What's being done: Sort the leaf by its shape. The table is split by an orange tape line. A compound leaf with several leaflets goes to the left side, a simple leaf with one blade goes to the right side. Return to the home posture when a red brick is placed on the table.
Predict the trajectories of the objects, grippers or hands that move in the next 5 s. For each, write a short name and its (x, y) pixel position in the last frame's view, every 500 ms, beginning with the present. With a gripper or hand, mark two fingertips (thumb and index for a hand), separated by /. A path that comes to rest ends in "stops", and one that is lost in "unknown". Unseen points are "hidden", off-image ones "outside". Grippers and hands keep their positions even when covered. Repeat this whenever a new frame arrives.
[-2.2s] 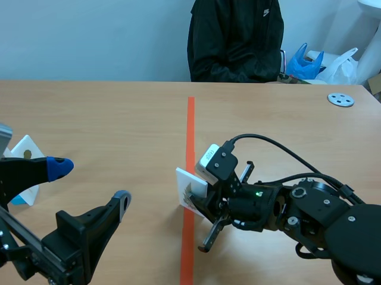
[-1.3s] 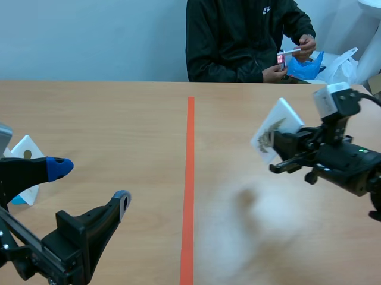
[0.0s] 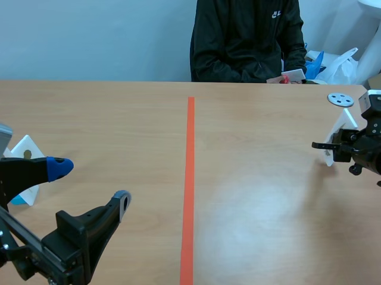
white card with fern leaf: (340, 138) (336, 150) stops
white card with dark lobed leaf: (293, 76) (293, 76) (293, 76) (293, 76) (293, 76) (292, 68) (250, 52) (197, 166) (190, 196) stops
hand on the left: (283, 77)/(287, 83) (283, 77)/(287, 83) (283, 77)/(287, 83) (283, 77)/(287, 83) (284, 77)/(288, 83) (283, 71)/(289, 77) (246, 56)/(245, 61) (200, 153)/(187, 162) (249, 108)/(241, 116) (278, 64)/(278, 72) (272, 72)/(276, 78)
robot's right gripper: (334, 137)/(337, 137) (330, 146)/(339, 147) (316, 128)/(345, 129) (336, 97)/(374, 95) (304, 133)/(351, 118) (283, 177)/(330, 155) (280, 186)/(328, 165) (280, 186)/(328, 165) (280, 186)/(328, 166) (262, 182)/(308, 156) (219, 196)/(258, 166)

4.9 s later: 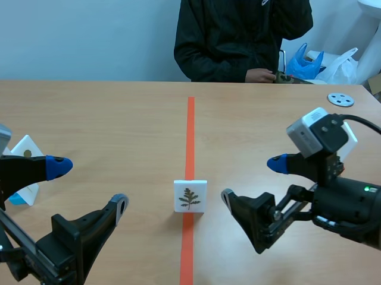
white card with dark lobed leaf: (190, 196) (190, 196) (190, 196) (189, 198) (186, 202) (195, 172) (241, 157) (277, 158) (301, 166) (325, 174) (337, 176)
hand on the left: (272, 72)/(276, 78) (272, 72)/(276, 78) (271, 72)/(275, 78) (270, 71)/(273, 78) (268, 70)/(268, 79) (269, 69)/(268, 79) (270, 68)/(268, 79) (272, 69)/(271, 79) (274, 71)/(275, 79) (277, 72)/(278, 78) (277, 74)/(280, 79)
hand on the right: outside outside outside outside (266, 70)/(261, 74) (268, 70)/(263, 76) (269, 70)/(264, 76) (273, 70)/(269, 76) (280, 70)/(279, 76) (286, 70)/(288, 75) (280, 70)/(284, 74)
robot's right gripper: (228, 194)/(269, 166) (200, 215)/(232, 179) (171, 216)/(201, 179) (169, 215)/(186, 192) (178, 205)/(180, 201) (186, 175)/(188, 173) (218, 156)/(220, 155) (285, 165)/(287, 164) (314, 174)/(317, 174) (321, 171)/(324, 171) (330, 171)/(332, 171)

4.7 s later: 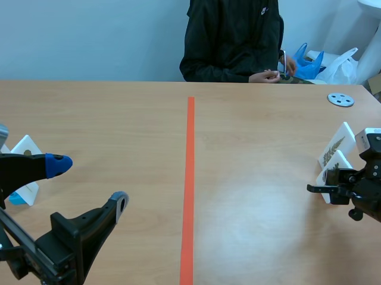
white card with oval leaflets: hidden hidden hidden (297, 64) (285, 61) (277, 58) (264, 55) (214, 132) (186, 191) (189, 205) (189, 205)
hand on the left: (277, 73)/(280, 78) (277, 74)/(280, 79) (277, 74)/(280, 78) (277, 71)/(281, 75) (278, 64)/(284, 69) (269, 61)/(276, 66) (259, 59)/(266, 64) (220, 129)/(210, 138) (200, 181)/(178, 188) (249, 107)/(241, 115) (263, 64)/(266, 73)
hand on the right: (288, 69)/(292, 75) (274, 71)/(278, 74) (287, 64)/(290, 67) (302, 56)/(303, 60) (296, 56)/(291, 62) (293, 66)/(290, 70) (288, 83)/(286, 85) outside outside outside (282, 34)/(284, 43)
robot's right gripper: (327, 173)/(330, 173) (333, 171)/(336, 171) (329, 170)/(342, 172) (329, 151)/(355, 151) (327, 142)/(365, 133) (292, 174)/(338, 145) (292, 172)/(341, 143) (282, 174)/(331, 148) (276, 176)/(327, 152) (276, 176)/(327, 152) (270, 183)/(319, 156)

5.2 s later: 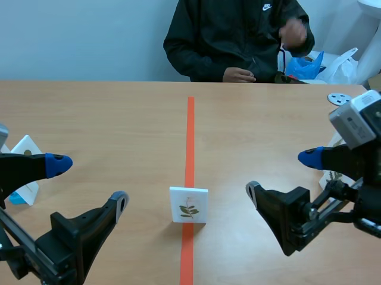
white card with oval leaflets: (189, 205) (189, 205) (189, 205) (190, 207) (186, 212) (202, 184) (257, 171) (295, 179) (326, 192) (339, 195) (334, 195)
hand on the left: (252, 74)/(256, 80) (254, 75)/(258, 80) (255, 75)/(258, 80) (261, 71)/(269, 72) (271, 66)/(274, 71) (273, 67)/(273, 79) (274, 68)/(277, 82) (274, 68)/(280, 79) (273, 68)/(283, 76) (273, 69)/(282, 79) (273, 70)/(282, 80)
hand on the right: (282, 34)/(284, 43) outside (264, 6)/(263, 14) (283, 69)/(269, 79) (277, 70)/(271, 77) (277, 72)/(271, 77) stops
robot's right gripper: (252, 187)/(299, 159) (207, 211)/(244, 177) (174, 221)/(206, 185) (171, 221)/(185, 203) (178, 214)/(181, 210) (193, 187)/(195, 185) (247, 167)/(250, 166) (317, 176)/(319, 176) (329, 188)/(332, 188) (334, 192)/(337, 192) (333, 191)/(338, 191)

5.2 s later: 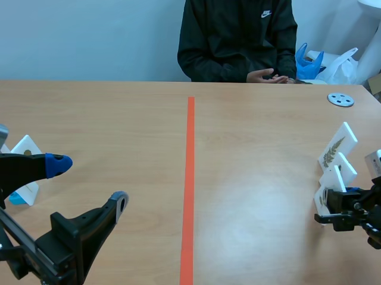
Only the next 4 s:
red and green brick flower: hidden hidden hidden (293, 78) (298, 66) (285, 60) (233, 82) (203, 154) (194, 198)
hand on the left: (273, 70)/(283, 78) (278, 71)/(286, 77) (283, 72)/(289, 76) (285, 74)/(290, 79) (288, 68)/(293, 73) (271, 66)/(275, 71) (225, 86)/(222, 94) (204, 149)/(189, 166) (199, 185)/(168, 212)
hand on the right: (277, 75)/(271, 80) (282, 74)/(281, 78) (286, 72)/(290, 76) (292, 70)/(298, 69) (295, 61)/(304, 62) (296, 47)/(303, 52) (279, 57)/(274, 68) outside outside
robot's right gripper: (328, 191)/(342, 190) (335, 186)/(356, 187) (342, 161)/(373, 161) (332, 117)/outside (303, 154)/(353, 126) (278, 161)/(322, 125) (237, 182)/(285, 151) (238, 186)/(287, 156) (244, 182)/(294, 154)

